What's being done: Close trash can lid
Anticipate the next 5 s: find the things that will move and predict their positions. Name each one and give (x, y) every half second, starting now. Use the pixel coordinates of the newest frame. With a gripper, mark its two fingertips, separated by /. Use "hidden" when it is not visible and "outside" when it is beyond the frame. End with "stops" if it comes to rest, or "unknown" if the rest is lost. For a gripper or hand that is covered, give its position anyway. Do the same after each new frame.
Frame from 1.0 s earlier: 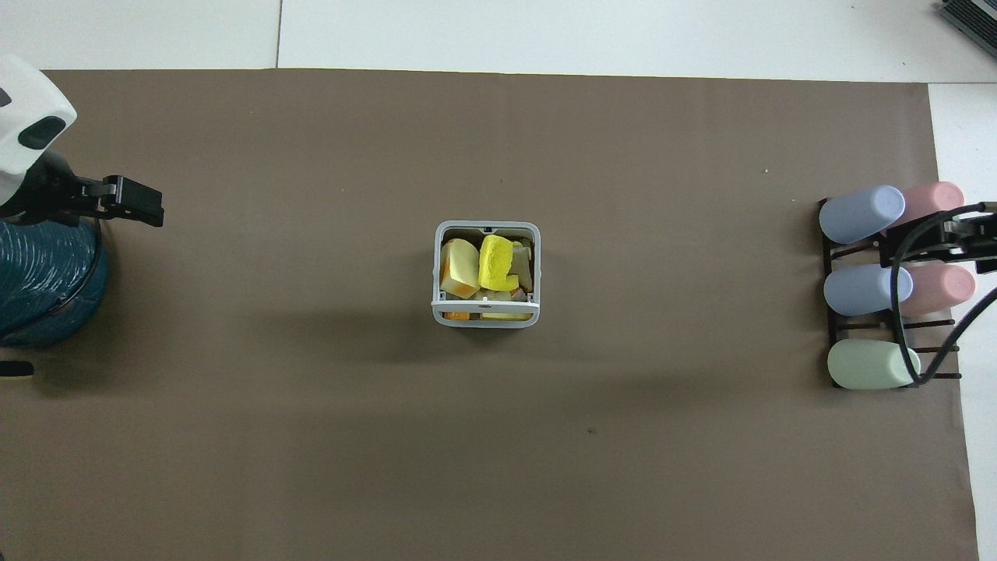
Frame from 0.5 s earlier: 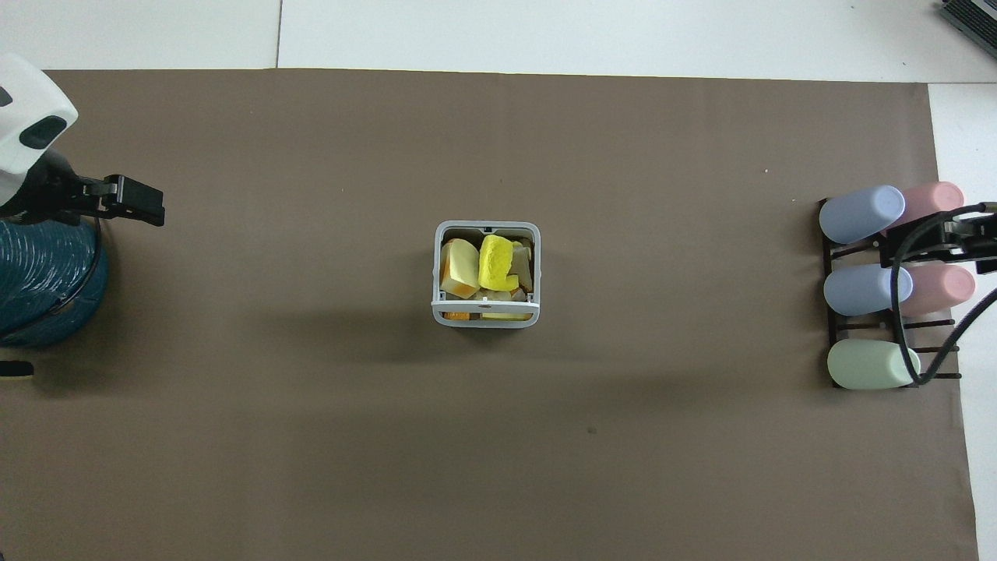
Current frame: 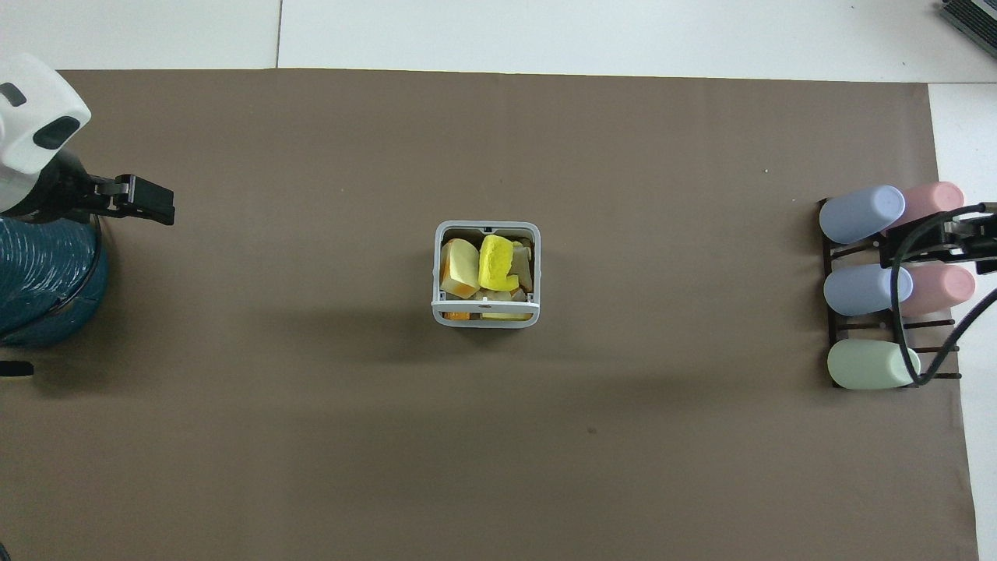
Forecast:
white trash can lid: (486, 313) (486, 313) (486, 313) (486, 313) (486, 312) (488, 288) (488, 285) (488, 278) stops
robot's left gripper: (310, 275)/(236, 269) (412, 340)/(340, 336) (486, 369)/(425, 373) (477, 354)/(463, 356) (488, 335)/(487, 335) (488, 286)/(487, 286) (493, 267)/(493, 267) (498, 247)/(498, 247) (492, 243)/(492, 244) (435, 212)/(435, 212) (329, 213)/(329, 213)

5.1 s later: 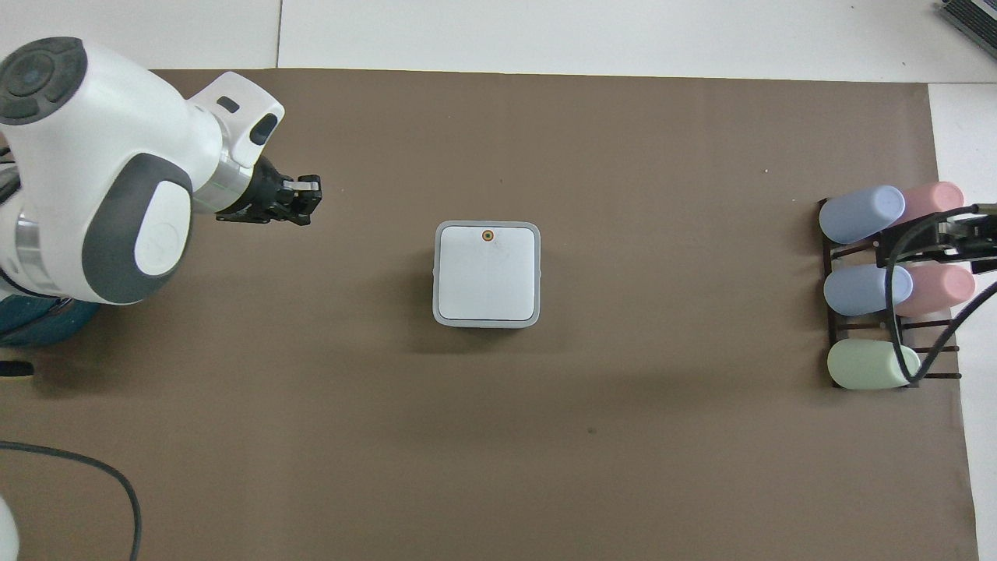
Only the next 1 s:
robot's left gripper: (307, 214)/(306, 214) (182, 222)/(177, 223) (175, 229)/(108, 230)

